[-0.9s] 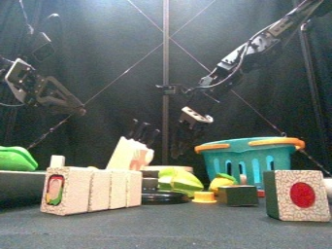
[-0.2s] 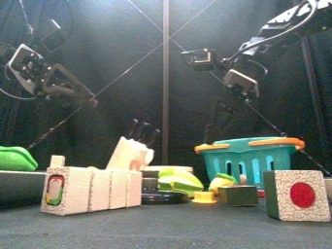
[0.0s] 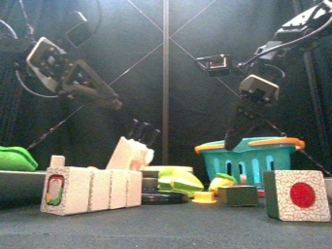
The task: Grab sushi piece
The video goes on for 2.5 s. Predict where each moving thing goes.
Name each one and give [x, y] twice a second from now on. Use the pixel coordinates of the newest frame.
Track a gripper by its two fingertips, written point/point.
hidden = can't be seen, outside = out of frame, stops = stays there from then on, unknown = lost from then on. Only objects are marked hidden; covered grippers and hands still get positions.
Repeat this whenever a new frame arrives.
left gripper: [121, 104]/[119, 107] [187, 110]/[183, 122] [245, 130]/[232, 143] [297, 160]/[266, 175] [293, 175]/[274, 183] [290, 176]/[276, 182]
right gripper: [229, 150]/[227, 148] [246, 148]/[243, 147] [259, 153]/[256, 152] [262, 153]/[260, 152] [267, 153]/[264, 151] [269, 154]/[266, 152]

